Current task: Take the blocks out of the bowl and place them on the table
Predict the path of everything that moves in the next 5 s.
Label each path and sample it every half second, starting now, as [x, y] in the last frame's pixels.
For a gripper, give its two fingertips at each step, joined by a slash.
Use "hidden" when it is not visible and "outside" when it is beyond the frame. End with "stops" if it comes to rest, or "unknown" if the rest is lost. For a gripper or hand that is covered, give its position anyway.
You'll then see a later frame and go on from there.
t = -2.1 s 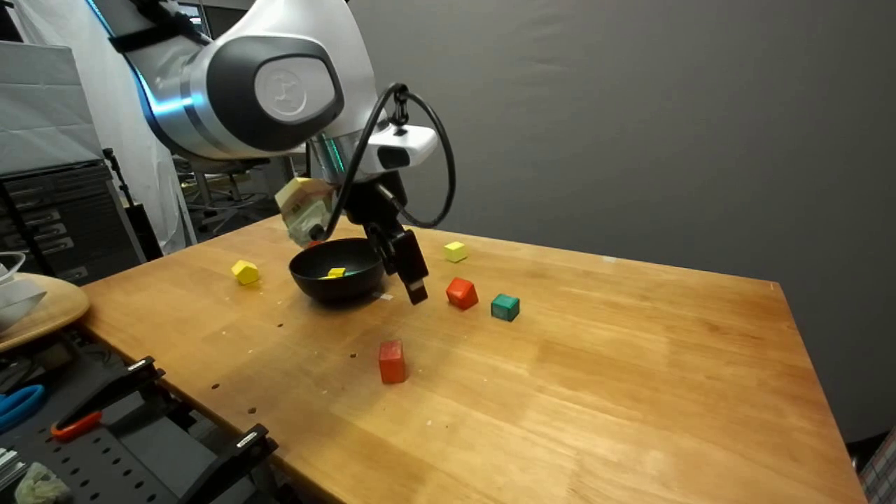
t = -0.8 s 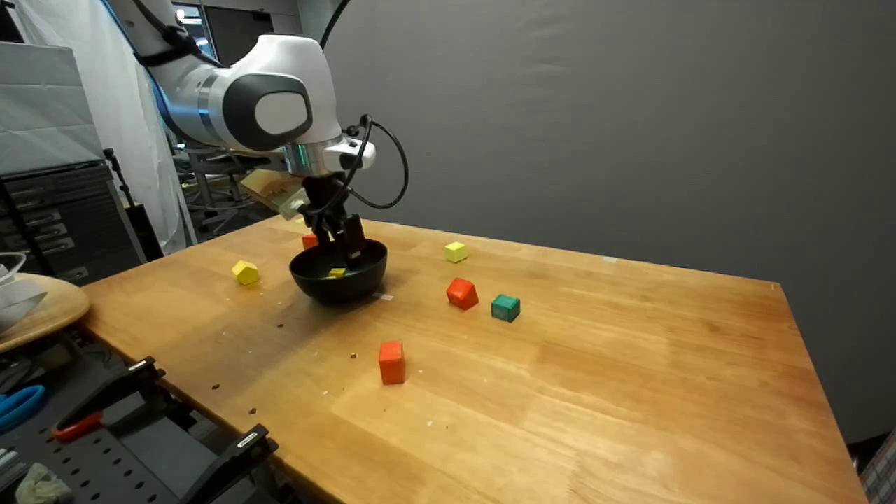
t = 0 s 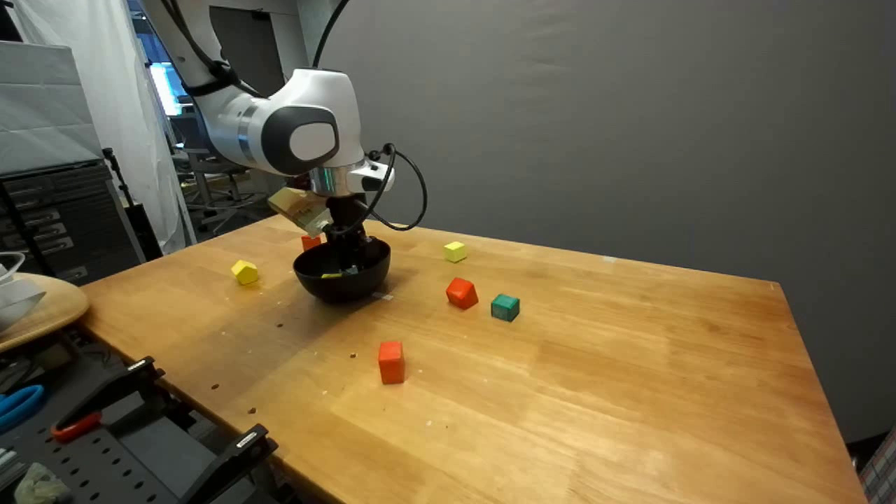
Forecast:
green block: hidden [335, 262] [254, 242] [205, 263] [207, 291] [226, 311] [232, 318] stops
gripper: [365, 284]/[347, 272] [350, 266]/[338, 258] [258, 239]/[246, 229] [191, 269]/[186, 257] [219, 307]/[221, 291] [222, 324]/[230, 298] [259, 278]/[257, 248] [395, 256]/[371, 238] [393, 263]/[369, 245] [419, 229]/[386, 231] [368, 242]/[333, 250]

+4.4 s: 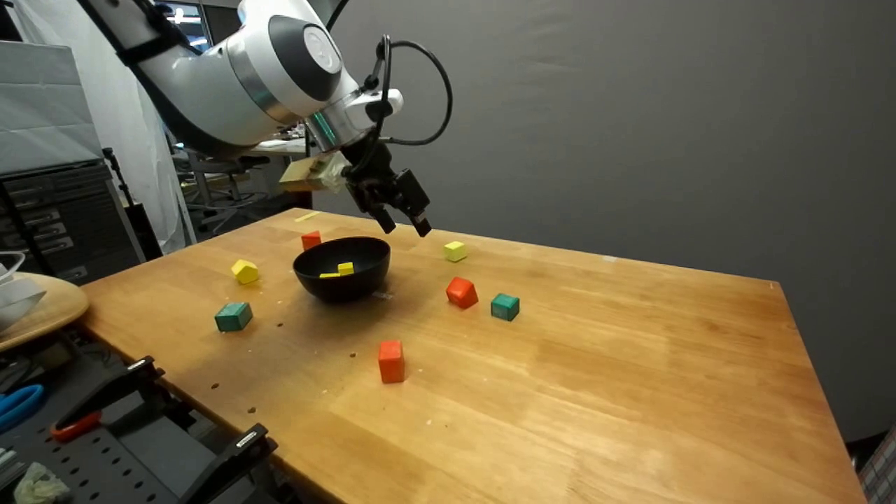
long yellow block: [330, 277] [331, 276] [332, 274] [334, 273] [344, 272] [354, 242] [351, 204] [359, 233] [365, 239] stops
gripper: [425, 234]/[391, 232] [375, 239]/[340, 247] [358, 270]/[320, 272] [363, 288]/[330, 288] [358, 282]/[348, 282] [367, 249]/[358, 250] [363, 210]/[354, 212] [376, 248]/[362, 250] [381, 216]/[347, 224] [365, 203]/[325, 213] [364, 229]/[323, 236]

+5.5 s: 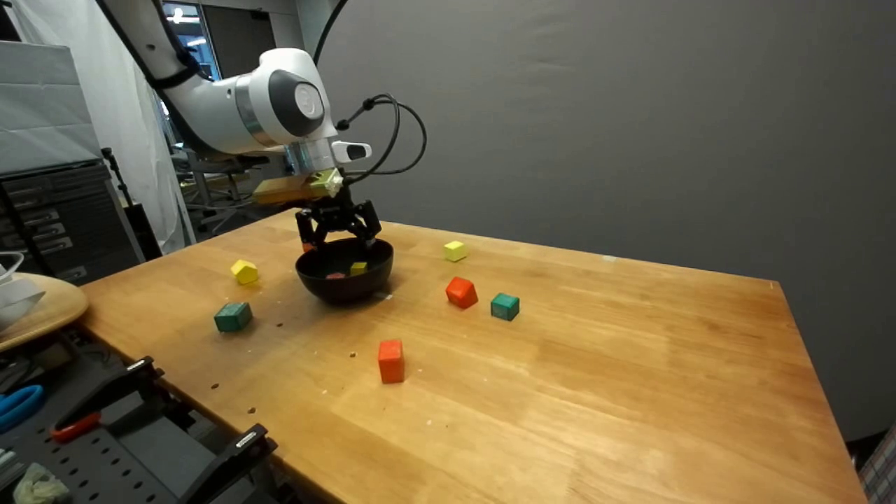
small yellow block: [358, 269] [358, 269] hidden [360, 258] [336, 240] [306, 270] [312, 296] [314, 333] [323, 351] stops
gripper: [370, 259]/[329, 263] [384, 263]/[347, 266] [375, 272]/[360, 273] [376, 255]/[362, 258] [351, 235]/[338, 239] [323, 258]/[312, 258] [324, 301]/[313, 296] [327, 324]/[307, 313] [359, 256]/[327, 247] [361, 240]/[327, 234] [352, 268]/[319, 262]

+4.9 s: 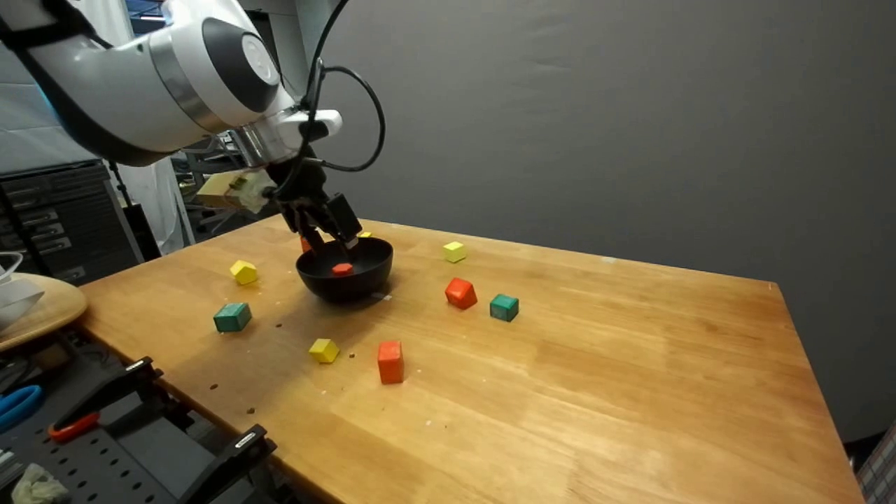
red hexagonal block: [343, 272] [343, 272] [343, 272] [343, 272] [345, 266] [363, 228] [362, 211] [380, 205] [399, 207] [405, 220] [409, 232]
gripper: [357, 259]/[323, 254] [352, 266]/[319, 261] [353, 272]/[320, 267] [365, 269]/[337, 265] [355, 267]/[341, 264] [373, 226]/[358, 224] [380, 196]/[366, 195] [377, 199]/[366, 196] [415, 200]/[405, 198] [418, 221]/[409, 219] [418, 225]/[407, 222]

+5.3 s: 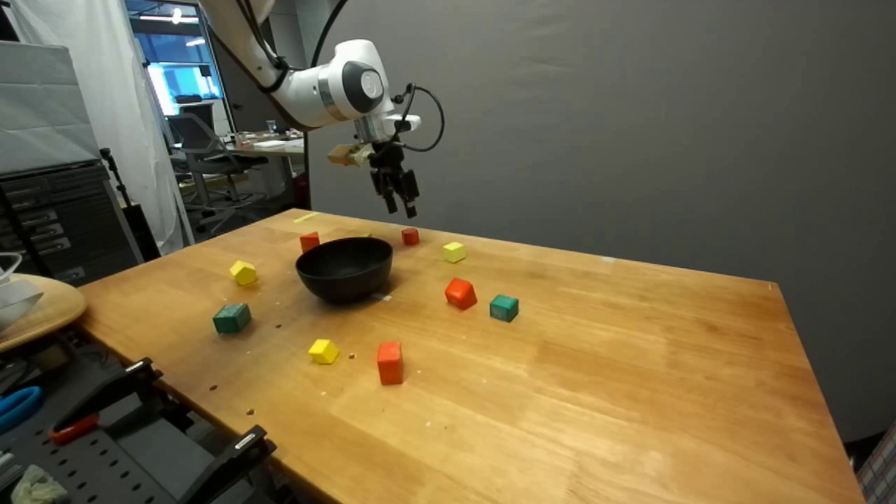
gripper: [414, 217]/[396, 214] [404, 214]/[383, 210] [396, 210]/[377, 203] [384, 223]/[366, 213] [352, 236]/[329, 225] [366, 198]/[344, 196] [369, 234]/[342, 231] [368, 255]/[331, 251] [352, 268]/[316, 260] [357, 286]/[336, 279] [356, 294]/[341, 289]

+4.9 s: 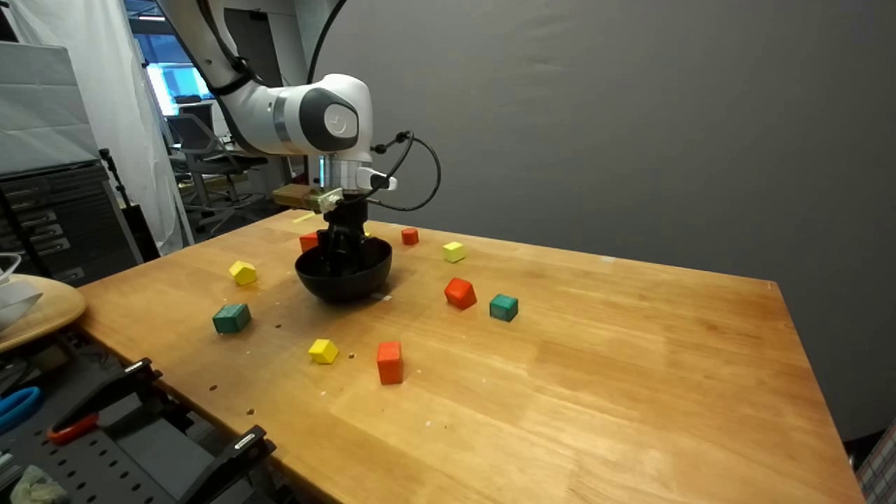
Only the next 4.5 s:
small red block: hidden hidden hidden hidden hidden hidden [372, 242] [429, 189] [444, 229] [459, 269]
gripper: [358, 293]/[339, 288] [352, 280]/[350, 279] [367, 253]/[362, 252] [371, 273]/[349, 266] [367, 291]/[339, 282] [360, 290]/[346, 285] [380, 244]/[370, 240] [449, 184]/[439, 179] [460, 245]/[453, 238] [463, 271]/[452, 259]

